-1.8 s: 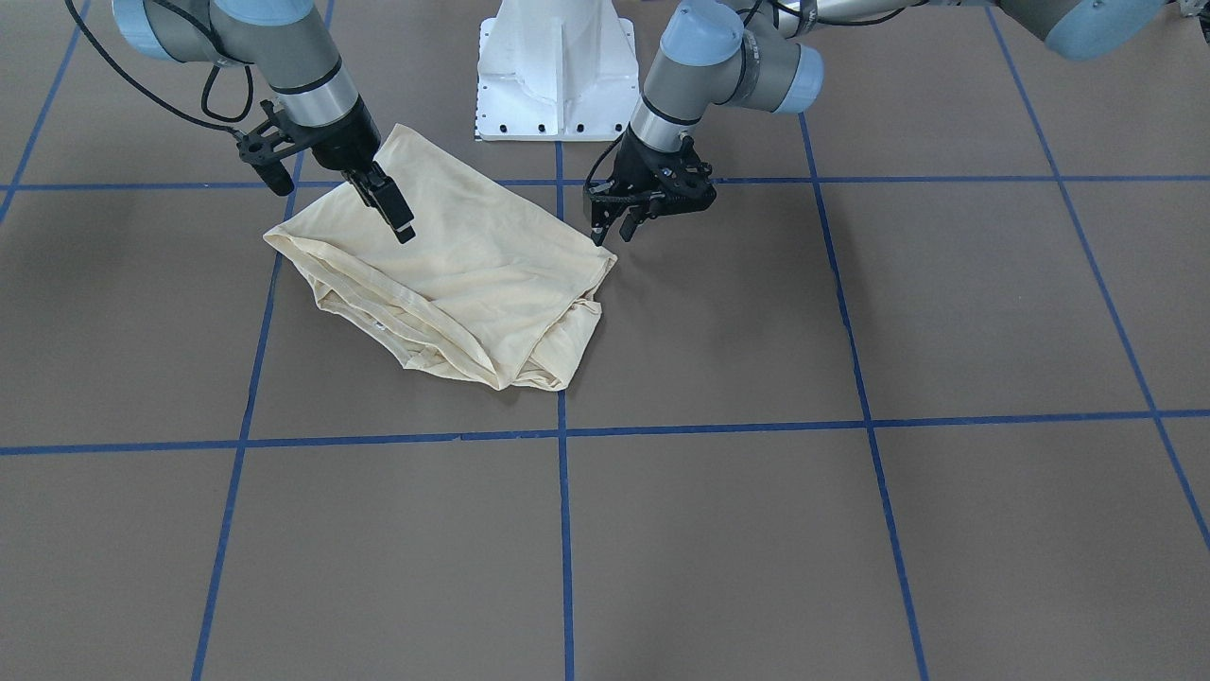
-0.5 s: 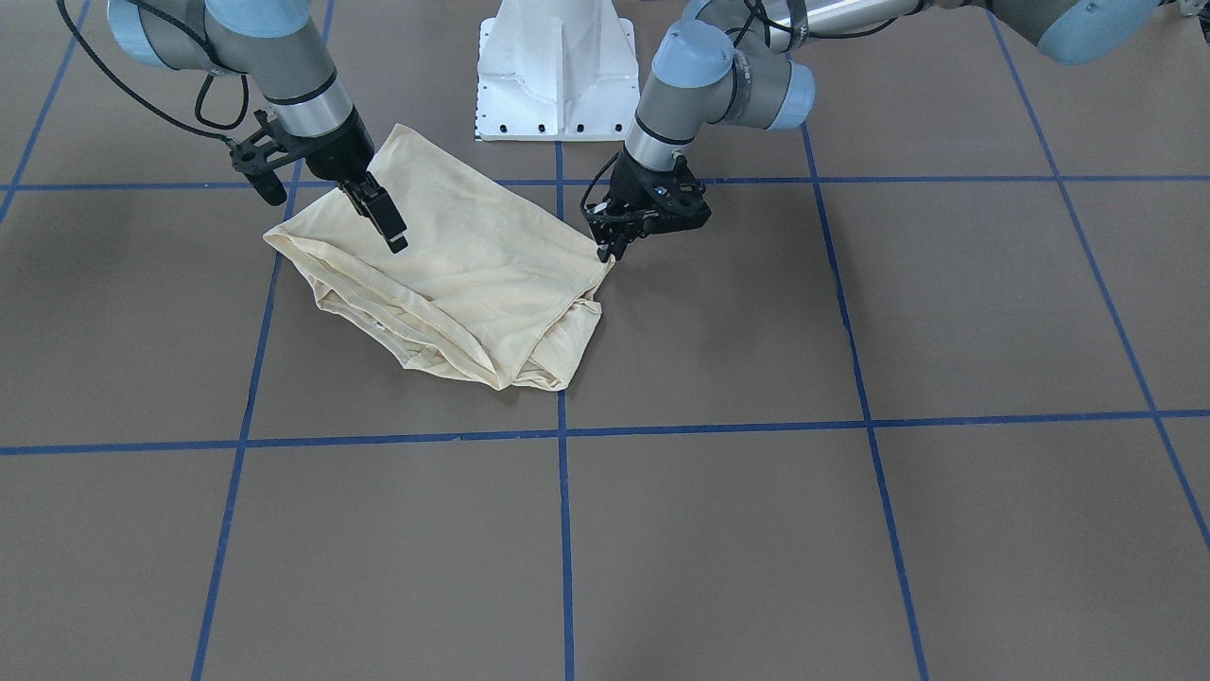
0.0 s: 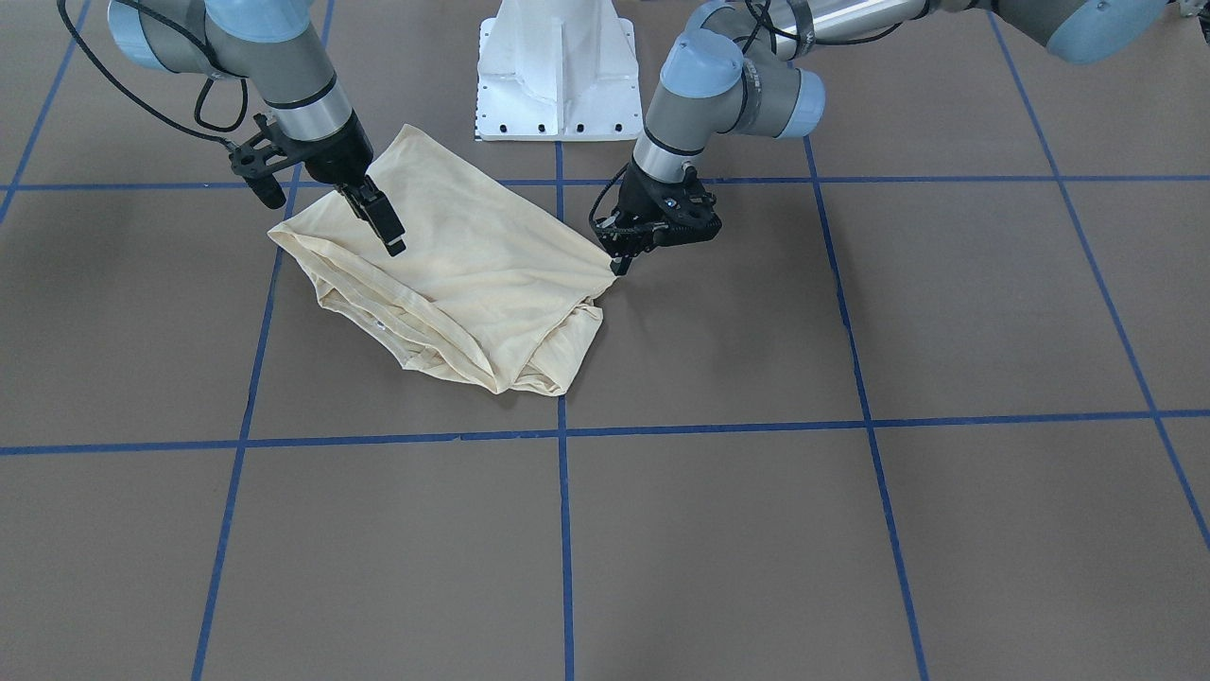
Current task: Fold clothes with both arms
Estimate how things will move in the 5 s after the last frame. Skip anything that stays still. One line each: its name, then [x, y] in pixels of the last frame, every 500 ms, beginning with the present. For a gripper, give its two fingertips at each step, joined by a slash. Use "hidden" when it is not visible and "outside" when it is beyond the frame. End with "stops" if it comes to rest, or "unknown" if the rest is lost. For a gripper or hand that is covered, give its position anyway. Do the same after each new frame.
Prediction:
cream folded shirt: [452, 276] [522, 318] [582, 375] stops
robot's left gripper: [617, 274]/[616, 274] [666, 356]/[665, 356] [719, 492]/[712, 492] [775, 537]/[747, 541] stops
robot's right gripper: [398, 252]/[367, 216] [398, 255]/[367, 220] [439, 276]/[407, 241] [493, 278]/[461, 245] [526, 246]/[497, 213] [521, 256]/[494, 224] [526, 276]/[500, 243] [527, 267]/[500, 233] [526, 252]/[499, 218] [524, 256]/[497, 223] [521, 254]/[504, 232]

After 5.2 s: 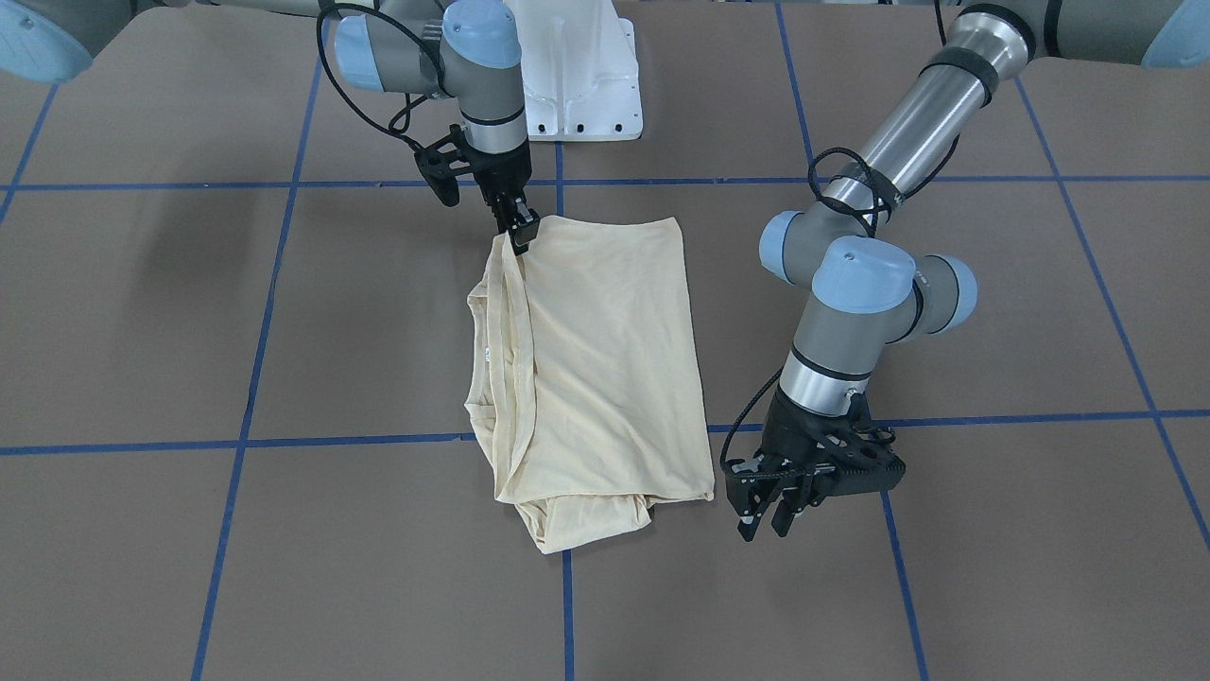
cream folded shirt: [584, 376] [584, 375] [584, 373] [583, 369] [582, 366] [582, 365] [582, 365] [582, 365] [582, 364] [578, 333] [576, 327]
robot's left gripper: [777, 533]/[745, 537] [774, 528]/[742, 531] [750, 425]/[724, 426] [703, 280]/[681, 283] [674, 231]/[652, 237] [672, 217]/[650, 224] [669, 217]/[651, 223] [665, 214]/[650, 219] [656, 214]/[656, 214] [650, 183]/[650, 183] [652, 151]/[651, 151]
robot's right gripper: [517, 249]/[511, 242] [515, 251]/[513, 249] [509, 239]/[507, 237] [505, 223]/[503, 221] [506, 220]/[505, 219] [506, 220]/[505, 218] [506, 221]/[505, 219] [507, 220]/[505, 218] [506, 220]/[505, 218] [499, 208]/[498, 206] [483, 194]/[482, 193]

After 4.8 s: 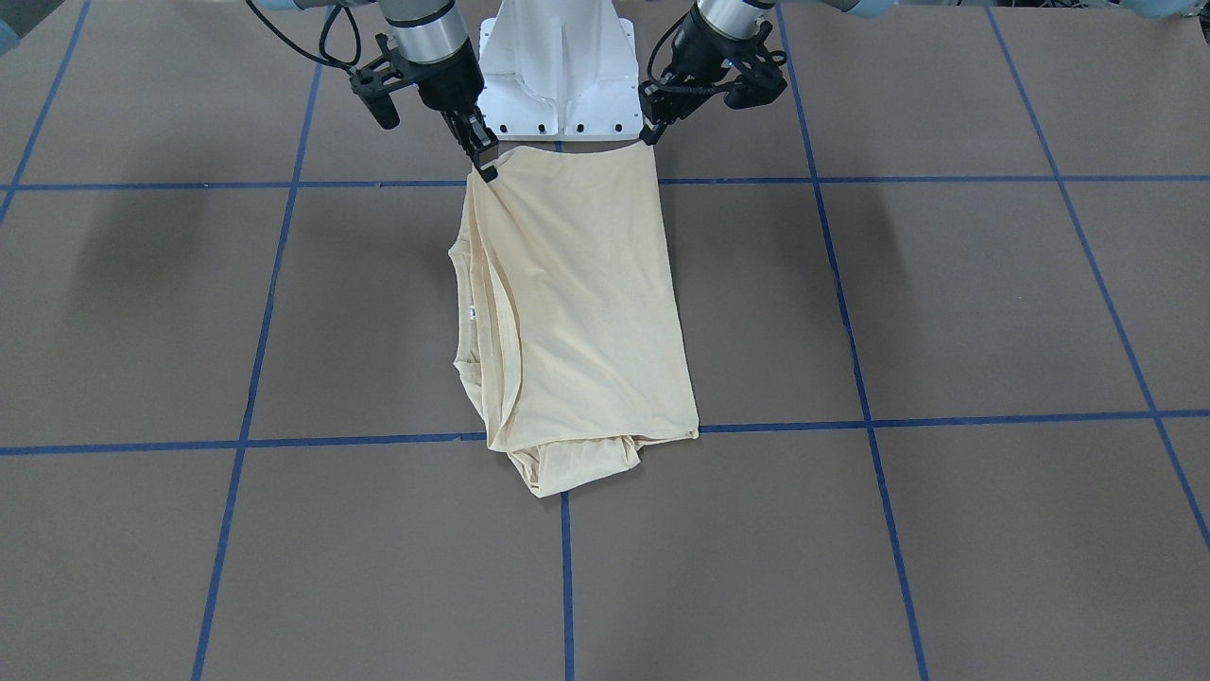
cream folded shirt: [575, 314] [577, 347] [578, 377] [577, 385] stops
robot's left gripper: [646, 147]/[646, 147] [674, 220]/[674, 220] [718, 339]/[717, 339] [731, 415]/[724, 418] [773, 464]/[749, 474] [845, 474]/[814, 476] [1089, 470]/[1045, 459] outside outside outside outside
robot's right gripper: [489, 182]/[488, 181] [486, 257]/[485, 255] [502, 357]/[501, 354] [498, 429]/[496, 427] [519, 533]/[479, 495] [405, 582]/[342, 531] [107, 572]/[27, 538] outside outside outside outside

